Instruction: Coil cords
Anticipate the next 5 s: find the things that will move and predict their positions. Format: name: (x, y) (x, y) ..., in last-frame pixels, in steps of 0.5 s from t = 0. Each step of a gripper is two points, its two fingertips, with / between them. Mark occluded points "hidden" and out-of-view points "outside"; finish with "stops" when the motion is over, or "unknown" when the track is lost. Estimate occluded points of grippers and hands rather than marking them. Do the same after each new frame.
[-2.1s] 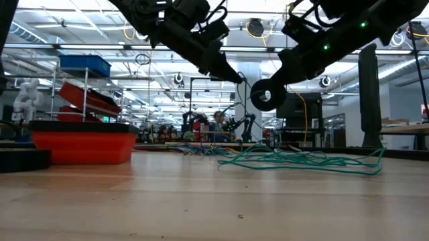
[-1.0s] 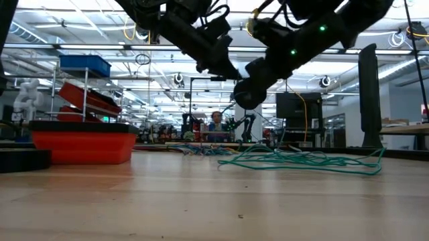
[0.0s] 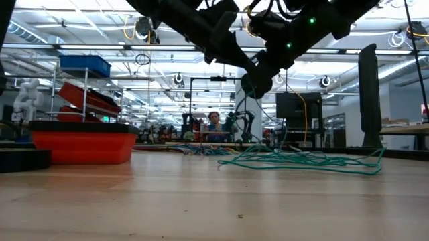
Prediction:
black spool: (257, 83) (253, 77) (248, 69) (248, 63) (247, 55) (248, 29) (249, 11) hidden hidden hidden hidden
green cord: (249, 123) (252, 121) (253, 120) (255, 116) (257, 112) (264, 102) (268, 95) (268, 93) (271, 92) (270, 90) (268, 90)
robot's left gripper: (252, 66)/(252, 66) (258, 63)/(258, 63) (254, 69)/(254, 69) (260, 58)/(260, 58) (261, 51)/(261, 51) (265, 30)/(265, 30) (266, 13)/(267, 12) (265, 14)/(266, 14) (267, 33)/(269, 32) (266, 52)/(268, 51) (252, 69)/(252, 68)
robot's right gripper: (257, 73)/(257, 73) (253, 67)/(253, 67) (251, 59)/(251, 59) (249, 53)/(249, 53) (249, 46)/(249, 46) (254, 22)/(254, 22) outside outside outside outside outside

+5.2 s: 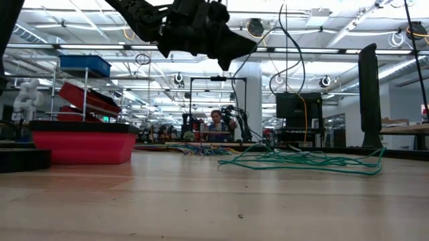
green cord: (267, 90) (269, 94) (269, 95) (269, 95) (269, 95) (267, 97) (254, 105) (235, 112) (227, 113) (224, 113) (216, 111)
robot's left gripper: (257, 50)/(256, 46) (271, 48)/(271, 42) (280, 45)/(279, 27) (287, 33)/(282, 11) (287, 45)/(285, 24) (293, 36)/(292, 26) (275, 89)/(275, 89) (216, 155)/(216, 155) (200, 160)/(200, 160) (188, 160)/(189, 160) (178, 120)/(178, 121)

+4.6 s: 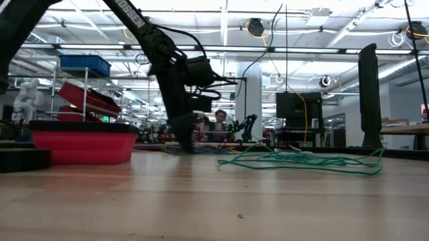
green cord: (223, 112) (214, 111) (211, 111) (229, 116) (246, 121) (246, 121) (246, 121) (245, 121) (243, 122) (235, 119) (225, 115)
robot's left gripper: (185, 155)/(186, 156) (177, 115)/(177, 116) (158, 116)/(153, 119) (224, 64)/(223, 55) (272, 50)/(273, 36) (285, 48)/(287, 32) (289, 45)/(290, 32) (288, 53)/(290, 41) (282, 65)/(282, 64) (273, 64)/(273, 64) (244, 54)/(244, 54)

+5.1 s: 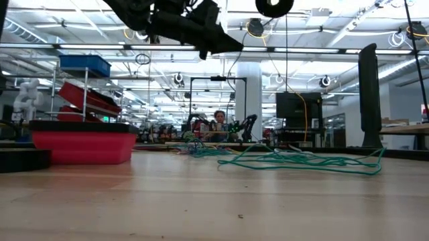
black spool: (274, 3) (275, 31) (269, 52) (270, 56) (271, 59) (271, 54) (270, 48) (263, 29) (259, 20) (257, 17) (254, 14)
green cord: (223, 114) (223, 116) (223, 117) (223, 117) (224, 117) (232, 119) (245, 125) (248, 124) stops
robot's left gripper: (242, 49)/(242, 49) (241, 48)/(241, 48) (245, 43)/(245, 43) (245, 48)/(245, 48) (248, 39)/(248, 39) (258, 37)/(258, 37) (258, 48)/(258, 48) (255, 60)/(258, 55) (264, 62)/(270, 58) (278, 59)/(284, 54) (276, 67)/(282, 63)
robot's right gripper: outside (275, 22)/(275, 22) (269, 42)/(269, 42) (264, 48)/(264, 48) (271, 49)/(271, 49) (270, 43)/(270, 43) (270, 39)/(270, 39) (267, 18)/(267, 18) (261, 11)/(261, 11) (259, 8)/(259, 8) (257, 4)/(257, 4)

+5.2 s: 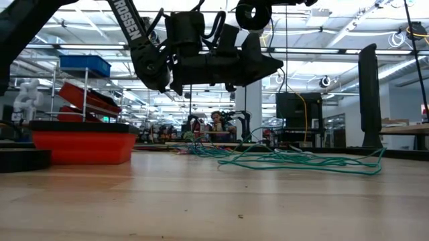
black spool: (253, 13) (253, 12) (253, 11) (259, 28) (265, 48) (270, 66) (264, 74) (261, 82) (259, 90) (263, 89) (269, 85)
green cord: (247, 121) (244, 121) (241, 122) (236, 125) (232, 128) (228, 131) stops
robot's left gripper: (277, 69)/(283, 64) (276, 73)/(279, 72) (274, 79)/(275, 79) (267, 91)/(267, 91) (254, 86)/(254, 86) (247, 84)/(247, 84) (245, 89)/(245, 88) (246, 88)/(246, 88) (247, 90)/(247, 90) (244, 91)/(244, 91) (253, 81)/(253, 81)
robot's right gripper: (257, 3)/(257, 3) (256, 2)/(256, 2) outside (263, 20)/(263, 20) (263, 38)/(263, 38) (269, 55)/(269, 55) (261, 64)/(261, 64) (262, 75)/(262, 75) (255, 80)/(255, 80) (259, 80)/(259, 80) (268, 77)/(268, 77)

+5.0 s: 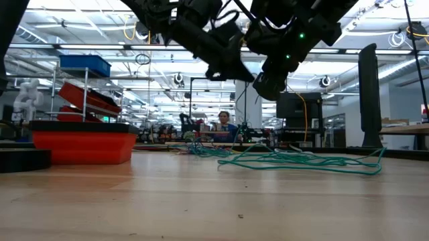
black spool: (269, 85) (270, 72) (274, 52) (277, 13) hidden hidden hidden hidden hidden hidden hidden
green cord: (227, 133) (230, 128) (235, 123) (243, 114) (245, 108) (243, 108) (239, 109) stops
robot's left gripper: (253, 81)/(253, 81) (266, 62)/(266, 62) (280, 31)/(280, 31) outside outside outside (284, 8)/(287, 6) (277, 28)/(278, 27) (275, 23)/(275, 21) (274, 27)/(274, 26) (274, 29)/(274, 29)
robot's right gripper: (268, 77)/(268, 77) (270, 65)/(270, 65) (274, 43)/(274, 43) (280, 6)/(280, 6) outside outside outside outside outside stops

